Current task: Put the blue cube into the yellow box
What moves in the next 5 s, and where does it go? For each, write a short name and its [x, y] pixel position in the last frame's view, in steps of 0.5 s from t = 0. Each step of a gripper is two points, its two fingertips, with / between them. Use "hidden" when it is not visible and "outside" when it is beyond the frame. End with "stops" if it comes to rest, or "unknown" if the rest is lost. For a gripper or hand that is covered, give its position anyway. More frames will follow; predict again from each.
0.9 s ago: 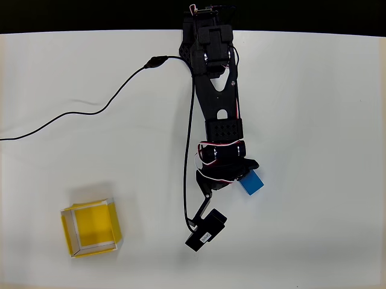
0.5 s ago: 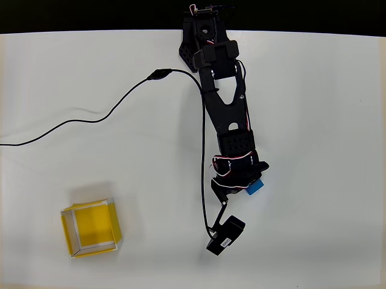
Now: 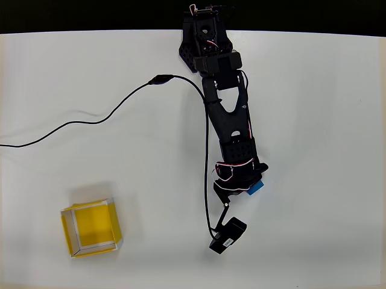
blue cube: [250, 181] [247, 183] [216, 194] [168, 210] [124, 215] [100, 223] [92, 226] [84, 224] [81, 218] stops
black robot gripper: [236, 188]/[261, 172] [237, 188]/[256, 178] [206, 198]/[226, 193] [156, 215]/[179, 215] [112, 218]/[135, 225] [88, 224]/[110, 234] [80, 227]/[101, 238] [72, 225]/[93, 235] [69, 228]/[92, 241] [81, 224]/[100, 235] [147, 197]/[165, 201]

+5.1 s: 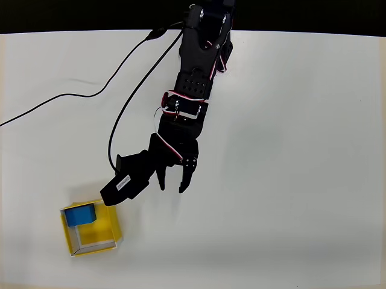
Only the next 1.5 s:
black robot gripper: [163, 190]/[180, 193] [198, 147]/[213, 146] [199, 132]/[215, 132] [201, 118]/[217, 119]

